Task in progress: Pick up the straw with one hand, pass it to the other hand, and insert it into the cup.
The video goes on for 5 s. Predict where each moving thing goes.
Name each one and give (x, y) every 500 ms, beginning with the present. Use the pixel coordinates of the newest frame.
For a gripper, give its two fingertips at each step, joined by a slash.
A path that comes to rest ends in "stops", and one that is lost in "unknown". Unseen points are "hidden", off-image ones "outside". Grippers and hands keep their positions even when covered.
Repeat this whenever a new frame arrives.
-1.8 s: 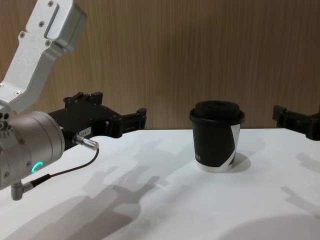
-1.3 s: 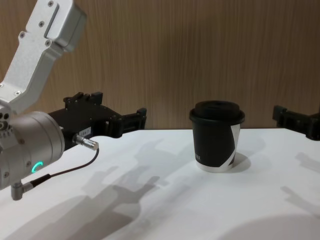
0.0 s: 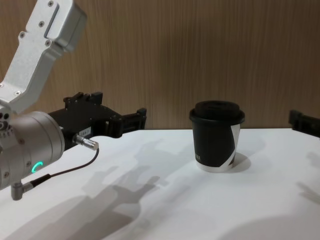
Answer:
right gripper: (294, 118)/(319, 109) (315, 125)/(319, 116) outside outside outside outside outside outside outside outside outside

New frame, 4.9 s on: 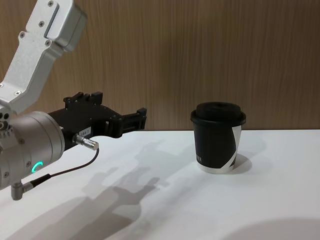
white straw: hidden hidden hidden hidden hidden hidden hidden (319, 97) (318, 88) (299, 81) (284, 72)

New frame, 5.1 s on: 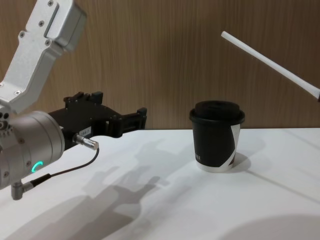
white straw: (281, 70) (278, 67) (276, 66) (276, 66) (276, 65) (276, 65) (276, 65) (276, 65) (275, 65) stops
left gripper: (99, 97)/(143, 115) (114, 91)/(157, 105) (136, 81)/(179, 89) (158, 72)/(204, 68) (188, 65)/(230, 46) (220, 66)/(250, 35) (233, 69)/(262, 36) (244, 65)/(271, 33) (249, 58)/(268, 37) (254, 51)/(265, 40) (256, 47)/(263, 42)

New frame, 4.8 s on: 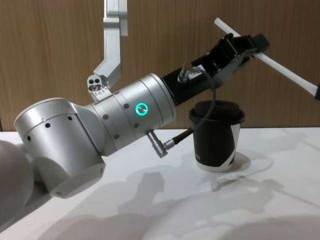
white straw: (274, 64) (272, 66) (273, 70) (268, 62) (261, 51) (250, 42) (234, 36) (224, 34) (219, 37) (216, 41) (217, 42)
left gripper: (257, 47)/(263, 42) (256, 47)/(263, 42) (262, 48)/(267, 44) (258, 32)/(263, 30) (252, 13)/(257, 11) (243, 1)/(247, 0) (228, 0)/(232, 0) (219, 0)/(224, 0) (218, 2)/(223, 1) (219, 4)/(224, 3) (220, 5)/(225, 4)
right gripper: (319, 94)/(319, 91) (315, 93)/(319, 94) (310, 94)/(319, 97) (308, 96)/(319, 98) stops

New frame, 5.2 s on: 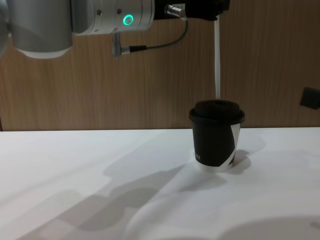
white straw: (217, 42) (218, 38) (218, 37) (219, 38) (220, 41) (221, 44) (220, 49) (220, 58) (218, 67) (220, 75) (223, 84)
left gripper: (220, 5)/(226, 5) (220, 1)/(226, 1) (220, 0)/(226, 0) (221, 1)/(227, 1) (223, 4)/(228, 4) (224, 7)/(230, 7) (223, 12)/(230, 12) (223, 22)/(229, 22) (220, 32)/(227, 32) (215, 37)/(231, 40) (210, 41)/(237, 47)
right gripper: (306, 97)/(319, 97) (306, 97)/(319, 97) (306, 97)/(319, 97) (306, 97)/(319, 97) (306, 97)/(319, 97) (306, 97)/(319, 97) (306, 97)/(319, 97) (306, 97)/(319, 97) (306, 97)/(319, 97) (307, 93)/(319, 92) (307, 89)/(319, 87)

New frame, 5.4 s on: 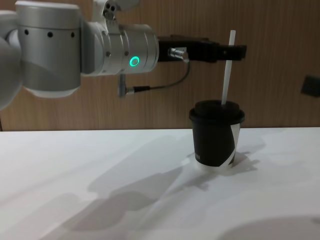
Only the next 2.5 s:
left gripper: (205, 44)/(242, 52) (201, 55)/(239, 61) (210, 62)/(241, 64) (205, 69)/(234, 71) (200, 75)/(228, 78) (198, 77)/(226, 80)
right gripper: (307, 86)/(319, 83) (311, 69)/(319, 63) (302, 79)/(319, 71) (285, 74)/(319, 64) (273, 69)/(311, 58) (269, 67)/(307, 56)

